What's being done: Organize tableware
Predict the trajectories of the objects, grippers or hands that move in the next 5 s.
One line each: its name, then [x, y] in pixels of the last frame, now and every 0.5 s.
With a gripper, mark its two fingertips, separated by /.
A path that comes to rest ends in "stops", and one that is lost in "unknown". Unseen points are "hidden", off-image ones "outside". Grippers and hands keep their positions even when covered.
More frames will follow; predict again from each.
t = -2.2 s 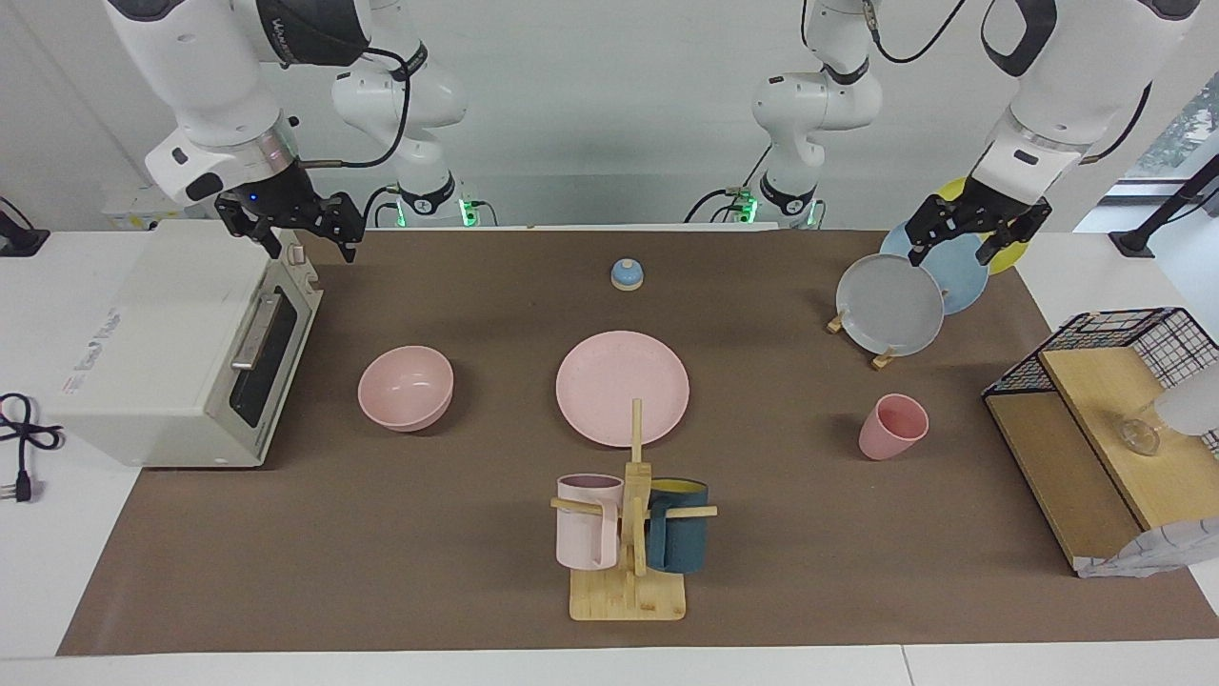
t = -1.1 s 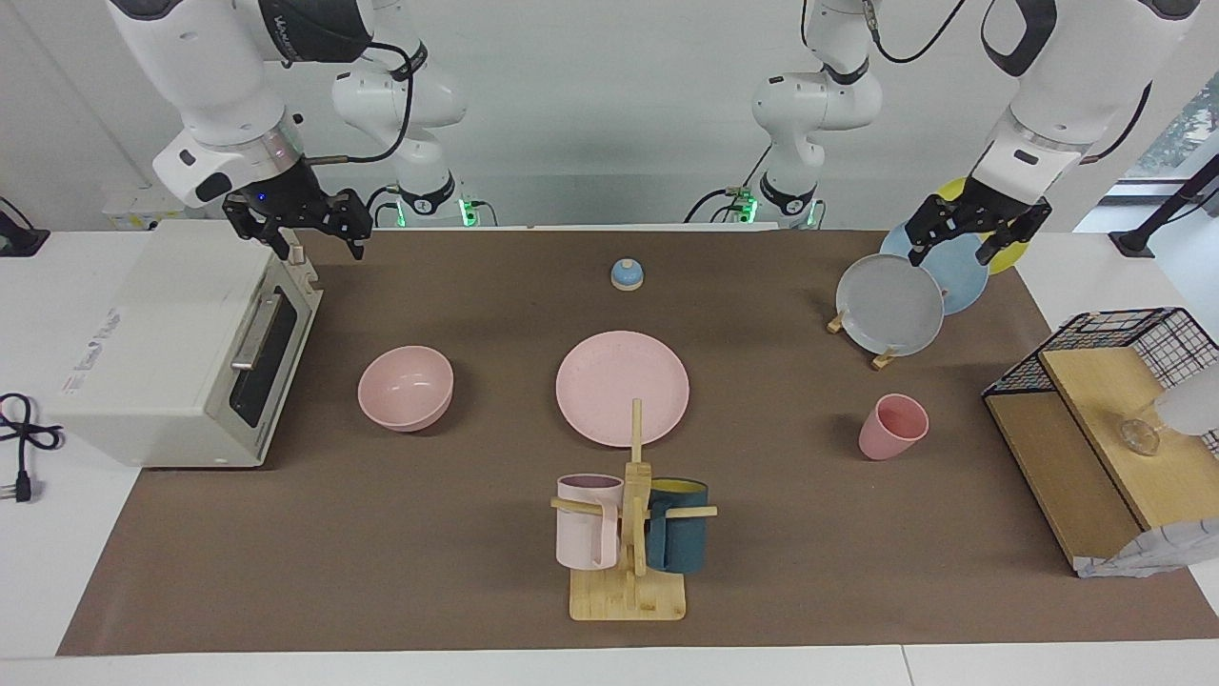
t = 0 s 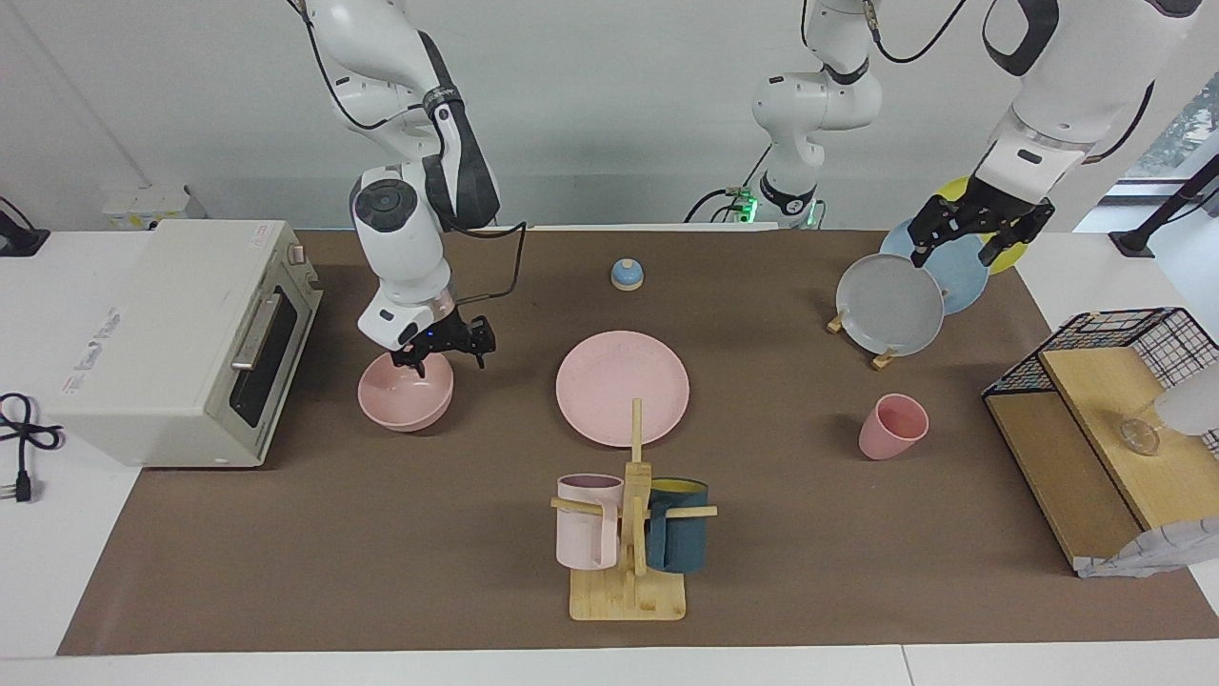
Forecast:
pink bowl: [406, 389] [406, 389] [406, 392] [461, 368] [567, 349] [616, 369] [623, 367] stops
pink handleless cup: [893, 427] [893, 427] [893, 427] [893, 427] [893, 427] [893, 427] [893, 427] [893, 427] [895, 414] [845, 370] [710, 331]
robot's left gripper: [921, 263]/[984, 261] [924, 264]/[987, 261] [925, 264]/[988, 262] [919, 295]/[979, 287] [865, 401]/[919, 393] [851, 415]/[906, 408] [849, 427]/[901, 420] [853, 435]/[891, 431] [876, 430]/[879, 430] [836, 367]/[839, 366] [663, 328]/[666, 327]
robot's right gripper: [424, 374]/[478, 366] [441, 382]/[466, 378] [448, 382]/[450, 382] [534, 341]/[537, 341] [653, 348]/[655, 348] [659, 366]/[661, 366] [662, 361]/[666, 361] [623, 356]/[671, 355] [452, 299]/[520, 301] [296, 240]/[370, 242] [282, 228]/[353, 230]

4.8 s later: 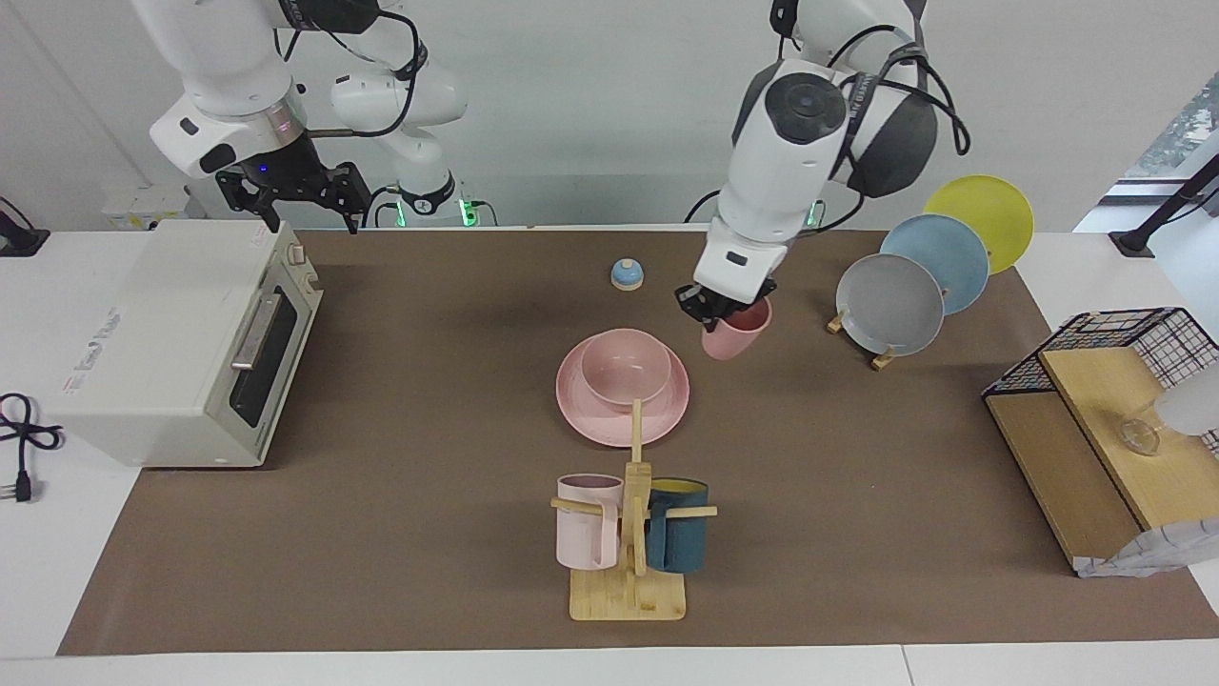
pink handleless cup: [735, 328] [665, 338] [629, 354] stops
robot's left gripper: [710, 329]/[713, 328] [613, 339]/[616, 338] [601, 359]/[604, 358] [599, 367]/[602, 367] [592, 373]/[621, 365] [687, 344]/[743, 327] [878, 283]/[941, 273] [884, 274]/[944, 267] [900, 273]/[960, 265] [905, 260]/[966, 250] [901, 263]/[960, 254]
robot's right gripper: [278, 227]/[351, 228] [279, 240]/[348, 241] [274, 249]/[343, 250] [281, 269]/[350, 269] [274, 254]/[344, 255] stops

